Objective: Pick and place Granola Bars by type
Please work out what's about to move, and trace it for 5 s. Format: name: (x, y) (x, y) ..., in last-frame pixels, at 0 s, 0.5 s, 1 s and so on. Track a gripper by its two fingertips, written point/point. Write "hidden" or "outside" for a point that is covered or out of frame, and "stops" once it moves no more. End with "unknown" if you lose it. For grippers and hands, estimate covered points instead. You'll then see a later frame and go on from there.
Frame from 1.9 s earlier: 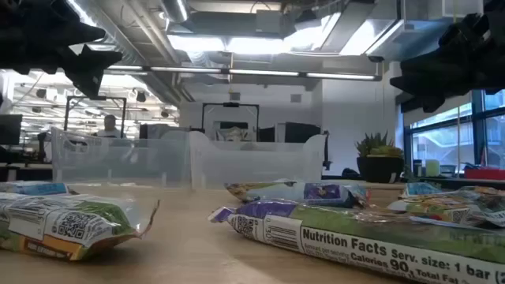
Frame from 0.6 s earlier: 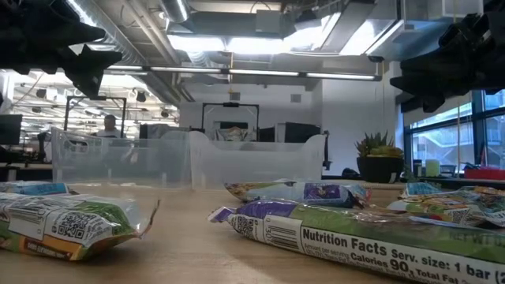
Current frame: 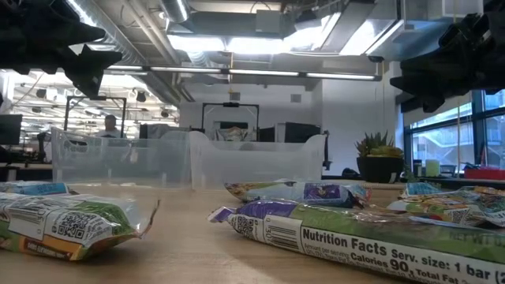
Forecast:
robot's left gripper: (120, 55)/(104, 36) (120, 55)/(104, 36) (120, 55)/(104, 36) (120, 56)/(104, 36) (120, 17)/outside outside (118, 40)/(90, 20) (83, 129)/(50, 125) (75, 162)/(40, 166) (89, 161)/(40, 162) (69, 165)/(6, 165)

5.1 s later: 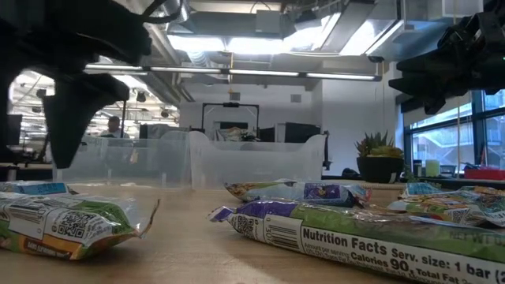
light blue and red granola bar: (20, 194) (14, 194) (8, 194) (17, 177) (71, 80) (168, 60) (192, 75) (204, 91) hidden hidden hidden
robot's left gripper: (57, 169)/outside (25, 205)/outside outside outside (112, 83)/(104, 75) (194, 53)/(198, 53) (209, 65)/(214, 65) (218, 113)/(220, 113) (215, 155)/(217, 157) stops
robot's right gripper: (396, 68)/(388, 84) (396, 68)/(388, 84) (396, 68)/(388, 84) (396, 68)/(388, 84) (396, 69)/(388, 84) (396, 69)/(388, 84) (396, 67)/(388, 85) (395, 67)/(388, 86) (395, 67)/(388, 85) (400, 47)/(390, 69) (403, 34)/(398, 54)

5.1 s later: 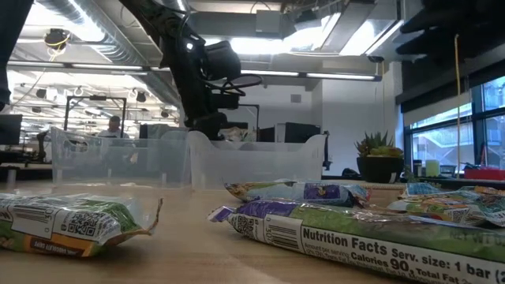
light blue and orange granola bar: (476, 196) (476, 196) (476, 196) (476, 196) (476, 196) (476, 196) (483, 189) (436, 104) (303, 33) (267, 95) (265, 144)
robot's left gripper: (214, 156)/(216, 158) (214, 157)/(218, 159) (221, 117)/(227, 114) (225, 65)/(228, 56) (227, 58)/(229, 47) (227, 55)/(229, 43) (227, 53)/(228, 41) (210, 55)/(209, 41) (204, 44)/(203, 22) (167, 41)/(158, 14) (137, 33)/(118, 3)
robot's right gripper: (400, 33)/(396, 52) (394, 38)/(393, 56) (442, 66)/(422, 81) (499, 140)/(455, 141) outside/(460, 191) (502, 211)/(467, 203) outside/(489, 198) (433, 116)/(425, 115) (292, 25)/(291, 27) (261, 103)/(261, 103) (262, 150)/(262, 147)

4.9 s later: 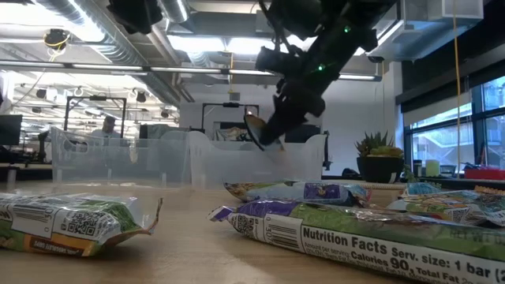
light blue and orange granola bar: (265, 142) (265, 150) (243, 178) (243, 178) (243, 178) (243, 178) (243, 178) (248, 175) (246, 178) stops
light blue and purple granola bar: (292, 193) (292, 193) (292, 193) (292, 193) (292, 193) (292, 193) (288, 192) (287, 193) (283, 175) (260, 76) (198, 78)
robot's left gripper: (146, 31)/(127, 2) (130, 37)/(111, 8) (152, 37)/(139, 14) (205, 4)/outside (265, 36)/(258, 21) (286, 139)/(280, 139) (274, 196)/(268, 204) (268, 208)/(263, 213) (264, 191)/(263, 193) (265, 78)/(265, 74) (173, 79)/(173, 77)
robot's right gripper: (262, 144)/(262, 142) (261, 156)/(261, 154) (261, 156)/(262, 152) (271, 82)/(272, 86) (329, 18)/(327, 28) (354, 5)/(350, 17) outside/(356, 12) (362, 0)/(357, 14) (364, 2)/(359, 15) outside/(374, 8) outside

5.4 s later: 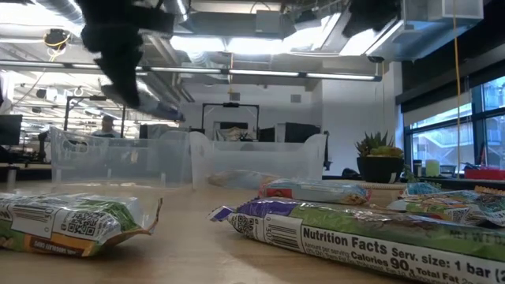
light blue and purple granola bar: (143, 103) (117, 128) (117, 131) (117, 131) (113, 149) (108, 166) (107, 174) stops
light blue and red granola bar: (315, 192) (315, 192) (315, 192) (315, 192) (315, 192) (315, 192) (319, 191) (327, 190) (322, 168) (297, 116) (272, 65)
robot's left gripper: (135, 106)/(135, 107) (106, 134)/(105, 137) (113, 132)/(112, 135) (113, 132)/(112, 135) (114, 130)/(112, 137) (108, 133)/(105, 139) (108, 133)/(105, 139) (108, 133)/(105, 139) (118, 115)/(115, 119) (120, 84)/(112, 78) (96, 74)/(80, 58)
robot's right gripper: (356, 23)/(347, 37) (339, 94)/(336, 101) (330, 134)/(330, 136) (327, 143)/(328, 144) (329, 143)/(327, 145) (332, 183)/(334, 180) (350, 211)/(348, 204) (348, 211)/(345, 207) (355, 134)/(347, 140) (294, 13)/(294, 23) (252, 69)/(255, 74)

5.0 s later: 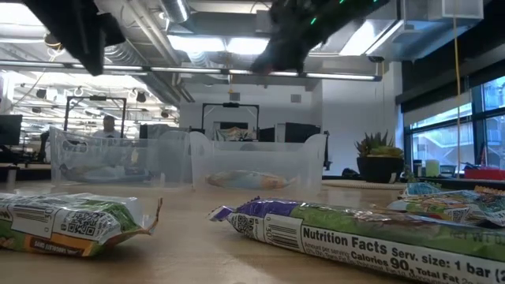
light blue and red granola bar: (272, 65) (215, 124) hidden hidden hidden hidden hidden hidden hidden hidden hidden
robot's left gripper: (96, 74)/(80, 58) (15, 69)/outside outside outside outside outside outside outside outside outside outside
robot's right gripper: (252, 69)/(255, 74) (219, 128)/(223, 129) (220, 155)/(224, 155) (220, 155)/(223, 155) (220, 155)/(224, 155) (220, 155)/(224, 156) (219, 155)/(224, 156) (220, 156)/(228, 156) (226, 125)/(234, 128) (233, 68)/(240, 76) (289, 28)/(290, 40)

